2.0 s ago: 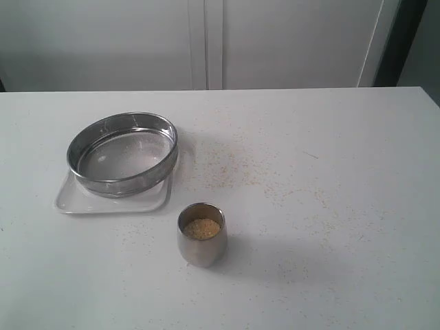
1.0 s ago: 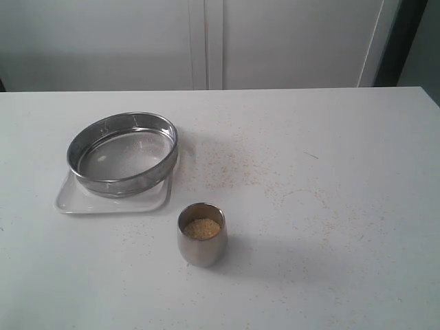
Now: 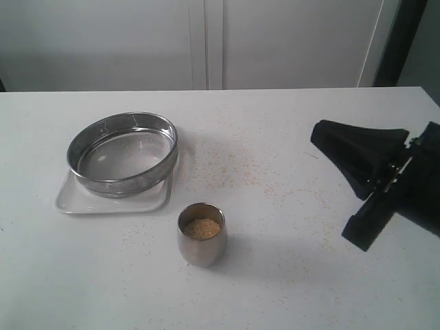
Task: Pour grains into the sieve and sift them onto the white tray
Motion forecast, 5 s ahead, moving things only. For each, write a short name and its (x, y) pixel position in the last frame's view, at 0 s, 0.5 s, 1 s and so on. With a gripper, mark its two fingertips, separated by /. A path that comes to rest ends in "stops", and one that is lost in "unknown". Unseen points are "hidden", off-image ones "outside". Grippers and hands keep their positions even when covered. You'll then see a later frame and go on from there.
small steel cup: (202, 234) (202, 234) (202, 234) (202, 234) (202, 234) (202, 234) (203, 231) (206, 225) (206, 223) (208, 211) (209, 187)
robot's right gripper: (312, 131)/(312, 131) (244, 164)/(244, 164) (196, 208)/(218, 170) (176, 223)/(209, 174) (174, 221)/(207, 179) (177, 239)/(208, 197) (176, 246)/(206, 206) (181, 243)/(203, 210) (181, 243)/(204, 209) (181, 225)/(205, 191) (177, 201)/(203, 168)

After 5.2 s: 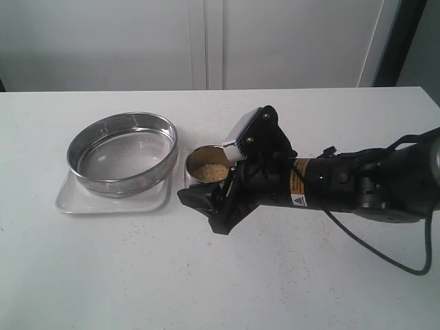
small steel cup: (209, 178) (204, 162) (195, 133) (174, 109) (141, 104) (127, 97) (123, 98) (131, 102) (133, 101) (135, 101) (136, 103)
robot's right gripper: (181, 195)/(209, 163) (173, 187)/(202, 153) (187, 161)/(216, 124) (148, 125)/(182, 94) (119, 121)/(153, 89) (105, 112)/(139, 81) (110, 110)/(138, 75) (125, 122)/(140, 80) (137, 131)/(146, 89) (136, 122)/(138, 79) (139, 120)/(135, 78)

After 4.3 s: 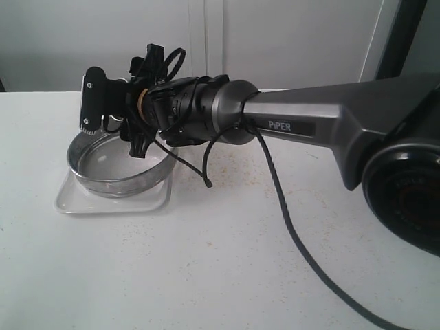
small steel cup: (134, 100) (136, 102) (138, 104) (140, 106) (141, 106) (140, 105) (139, 102) (142, 98) (144, 94) stops
robot's right gripper: (130, 120)/(137, 76) (136, 121)/(136, 78) (141, 123)/(134, 80) (145, 127)/(133, 86) (148, 126)/(132, 87) (148, 125)/(131, 86) (147, 119)/(126, 82) (150, 112)/(125, 76) (155, 108)/(129, 74) (156, 107)/(126, 75) (156, 105)/(122, 77)

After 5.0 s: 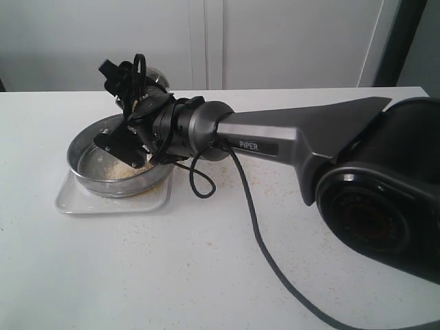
small steel cup: (143, 93) (136, 96) (129, 99) (122, 102) (106, 92) (110, 93) (89, 94) (54, 140) (83, 189) (123, 174) (217, 146)
robot's right gripper: (156, 105)/(122, 77) (147, 107)/(108, 84) (132, 114)/(89, 97) (137, 112)/(96, 91) (118, 107)/(85, 73) (98, 103)/(117, 61) (67, 109)/(106, 79) (31, 158)/(67, 114) (70, 221)/(76, 158) (99, 191)/(131, 147) (191, 157)/(229, 141)

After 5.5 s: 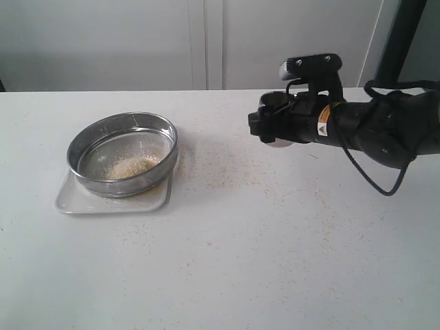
small steel cup: (278, 120) (310, 94) (312, 128) (311, 135) (310, 142) (309, 147) stops
robot's right gripper: (251, 119)/(289, 114) (283, 91)/(323, 91) (287, 126)/(325, 125) (286, 138)/(324, 138) (287, 145)/(324, 145) (281, 150)/(324, 148) (282, 123)/(328, 122) (293, 112)/(318, 112) (304, 119)/(306, 119) (305, 146)/(307, 145) (312, 182)/(314, 181)

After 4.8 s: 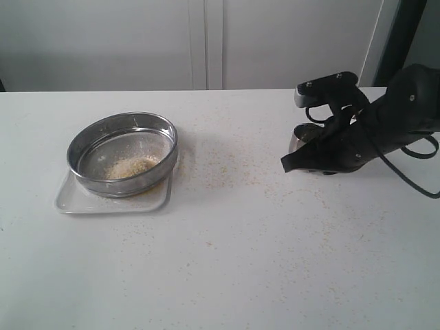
robot's right gripper: (309, 165)/(311, 165) (324, 208)/(325, 208) (366, 189)/(368, 189) (404, 103)/(406, 103) (435, 86)/(438, 86) outside outside outside outside stops

